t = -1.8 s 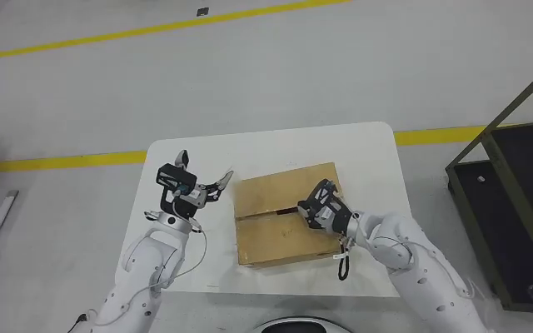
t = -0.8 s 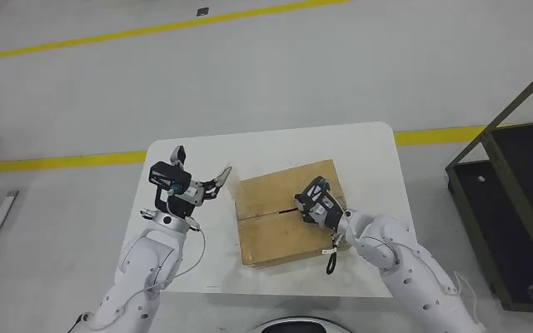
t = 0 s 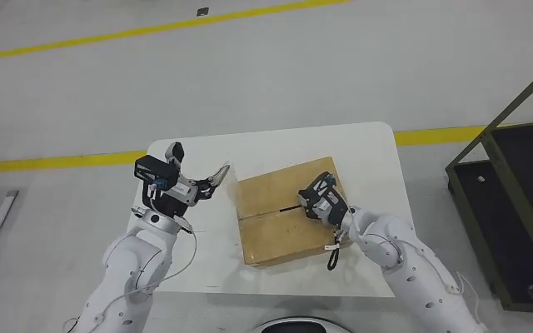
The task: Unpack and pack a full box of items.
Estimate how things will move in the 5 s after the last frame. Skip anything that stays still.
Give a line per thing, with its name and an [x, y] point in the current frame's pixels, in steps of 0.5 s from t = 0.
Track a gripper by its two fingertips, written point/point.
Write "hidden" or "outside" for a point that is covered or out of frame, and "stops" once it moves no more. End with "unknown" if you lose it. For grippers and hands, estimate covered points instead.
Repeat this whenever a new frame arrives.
clear tape strip: [233, 185] [248, 199] [262, 214] [271, 222] [271, 222] [271, 222] [266, 220] [267, 214] [269, 208] [268, 201] [267, 196]
robot's left gripper: [175, 143]/[230, 169] [221, 138]/[274, 173] [200, 144]/[250, 177] [164, 175]/[214, 202] [164, 175]/[214, 202] [164, 175]/[214, 202] [165, 175]/[214, 202] [164, 175]/[214, 202] [164, 175]/[214, 202] [165, 175]/[214, 202] [160, 176]/[210, 200]
robot's right gripper: [297, 196]/[297, 195] [323, 178]/[324, 178] [350, 166]/[350, 165] [299, 221]/[308, 187] [273, 225]/[278, 205] [265, 224]/[270, 204] [262, 223]/[265, 210] [261, 210]/[261, 210] [280, 196]/[281, 195] [289, 183]/[289, 183] [286, 183]/[286, 182]

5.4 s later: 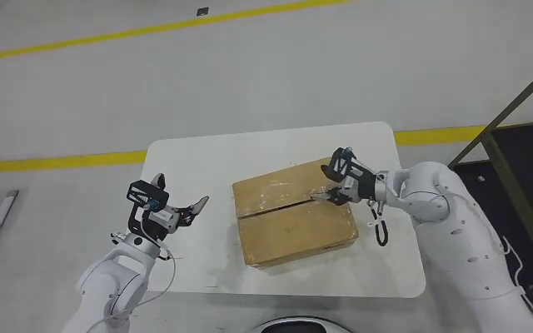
clear tape strip: [269, 195] [269, 195] [270, 199] [271, 198] [271, 196] [270, 193] [264, 186] [254, 176] [251, 170] [249, 173] [250, 179]
robot's left gripper: [159, 175]/[210, 199] [159, 175]/[210, 199] [159, 175]/[210, 199] [159, 175]/[210, 199] [159, 175]/[210, 199] [159, 175]/[210, 199] [159, 175]/[210, 199] [164, 196]/[210, 215] [196, 214]/[234, 237] [209, 229]/[246, 251] [215, 226]/[251, 236]
robot's right gripper: [311, 201]/[324, 168] [302, 207]/[315, 169] [291, 214]/[303, 180] [289, 204]/[295, 189] [290, 183]/[290, 183] [296, 173]/[296, 172] [276, 171]/[276, 170] [263, 167]/[263, 167] [264, 160]/[264, 160] [261, 164]/[261, 164] [245, 169]/[245, 169]

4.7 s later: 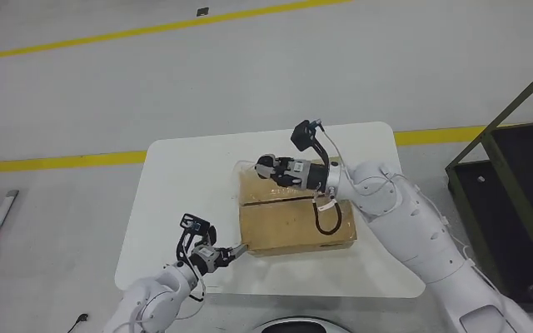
clear tape strip: [247, 175] [253, 182] [259, 189] [263, 192] [266, 190] [272, 194] [278, 201] [280, 201] [282, 201] [285, 198] [286, 198]
robot's left gripper: [212, 230]/[248, 247] [218, 222]/[255, 231] stops
robot's right gripper: [254, 168]/[255, 167] [240, 170]/[240, 169] [262, 181]/[262, 181] [288, 197]/[289, 197] [284, 181]/[284, 181] [288, 190]/[288, 190] [303, 201]/[303, 201] [310, 198]/[311, 197] [308, 197]/[308, 197] [311, 204]/[311, 204] [313, 201]/[313, 201]

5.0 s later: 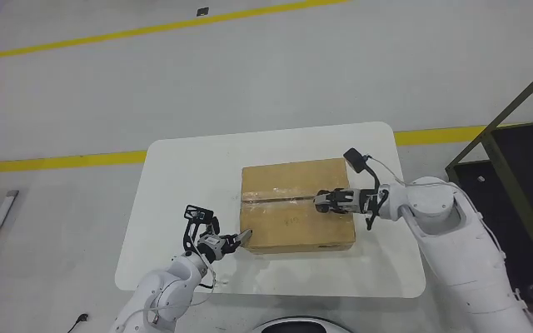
robot's right gripper: [313, 201]/[313, 201] [313, 203]/[313, 203] [314, 200]/[317, 202] [321, 195]/[329, 203] [330, 195]/[341, 207] [337, 189]/[349, 198] [306, 195]/[307, 195] [293, 204]/[293, 204] [313, 193]/[314, 193] [294, 199]/[295, 199] [325, 191]/[325, 191]

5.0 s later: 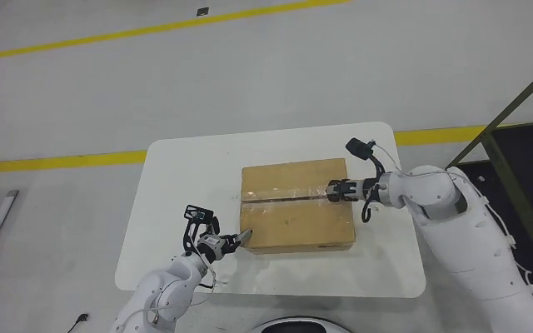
robot's left gripper: [214, 221]/[252, 232] [214, 221]/[252, 232] [214, 221]/[252, 232] [214, 221]/[252, 232] [214, 221]/[252, 232] [214, 221]/[252, 232] [214, 221]/[252, 232] [214, 221]/[252, 232] [214, 221]/[252, 231] [193, 204]/[234, 212] [190, 202]/[231, 209]
robot's right gripper: [325, 191]/[325, 191] [345, 174]/[345, 174] [291, 191]/[292, 191] [306, 192]/[306, 192] [322, 187]/[323, 187] [328, 170]/[328, 170] [311, 180]/[312, 180] [318, 198]/[318, 198] [311, 178]/[311, 178] [267, 192]/[267, 192] [258, 205]/[258, 205]

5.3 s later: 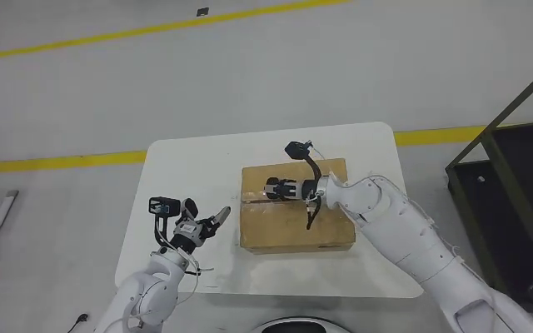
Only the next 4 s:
robot's right gripper: [264, 188]/[264, 188] [273, 186]/[273, 186] [298, 193]/[298, 193] [327, 182]/[327, 182] [346, 172]/[346, 172] [385, 158]/[385, 158] [359, 168]/[359, 168] [333, 190]/[334, 190] [395, 160]/[395, 160]

